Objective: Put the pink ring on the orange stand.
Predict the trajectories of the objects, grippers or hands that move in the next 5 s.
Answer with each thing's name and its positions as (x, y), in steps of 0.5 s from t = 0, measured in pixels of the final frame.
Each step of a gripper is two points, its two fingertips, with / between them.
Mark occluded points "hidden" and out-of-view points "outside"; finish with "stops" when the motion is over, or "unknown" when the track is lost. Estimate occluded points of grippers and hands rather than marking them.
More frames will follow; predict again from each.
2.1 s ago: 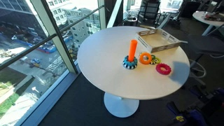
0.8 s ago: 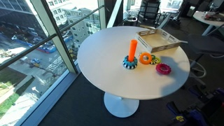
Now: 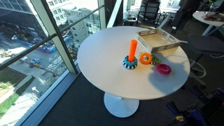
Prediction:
gripper: (181, 30)/(173, 34) (180, 31)/(173, 35) (178, 42)/(172, 47) (180, 51)/(173, 56) (180, 58)/(173, 63) (180, 58)/(173, 64) (175, 59)/(168, 65) (173, 61)/(166, 66) (171, 63)/(165, 68) (169, 63)/(163, 67) (166, 65)/(164, 66)

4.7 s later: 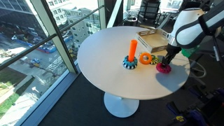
pink ring: (163, 68) (163, 67) (165, 62) (166, 53) (162, 44) (157, 34) (155, 32) (154, 32) (153, 32) (149, 33) (144, 35)
gripper: (168, 64)/(164, 67) (166, 64)/(164, 66) (169, 60)/(167, 62) (171, 52)/(168, 53) (167, 42)/(165, 44) (161, 33)/(159, 34) (158, 30)/(156, 32) (158, 30)/(156, 32) (157, 31)/(155, 32) (153, 31)/(151, 33) (147, 34)/(145, 36)

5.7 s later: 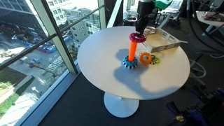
pink ring: (138, 38) (136, 39) (134, 40) (134, 40) (133, 45) (131, 57) stops
gripper: (141, 36)/(139, 37) (139, 37)/(137, 39) (138, 37)/(136, 39) (137, 37)/(135, 39) (139, 35)/(134, 40) (139, 35)/(134, 41) (141, 34)/(135, 40) (147, 30)/(140, 36) (160, 28)/(151, 34) (183, 24)/(171, 30) (198, 17)/(184, 24)

